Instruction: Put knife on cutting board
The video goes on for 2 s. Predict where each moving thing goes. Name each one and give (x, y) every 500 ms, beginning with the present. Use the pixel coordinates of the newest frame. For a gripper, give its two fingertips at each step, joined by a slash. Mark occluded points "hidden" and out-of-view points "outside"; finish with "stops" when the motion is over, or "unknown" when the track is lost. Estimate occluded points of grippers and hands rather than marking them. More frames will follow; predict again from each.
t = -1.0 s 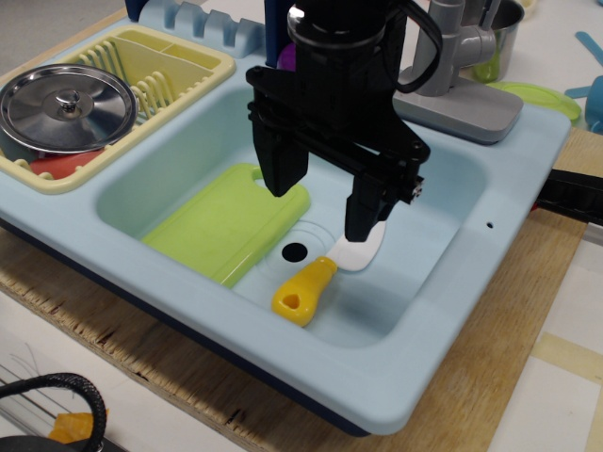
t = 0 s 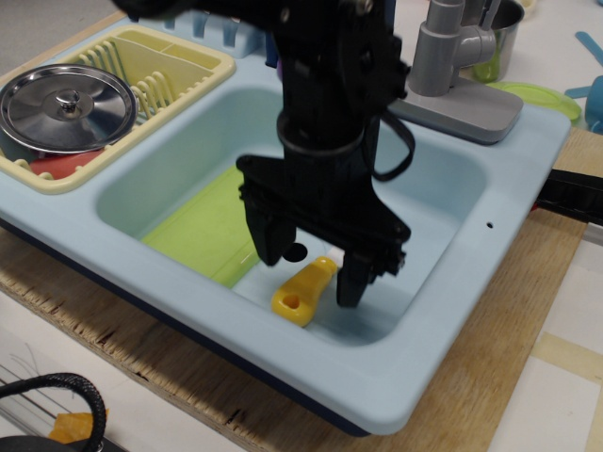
toy knife with yellow handle and white blade: (334, 263) (334, 262) (334, 259) (287, 226) (248, 199)
black robot gripper: (272, 263)/(348, 304) (263, 297)/(320, 329) (273, 294)/(318, 320) (226, 257)/(268, 281) (185, 226)/(225, 250)

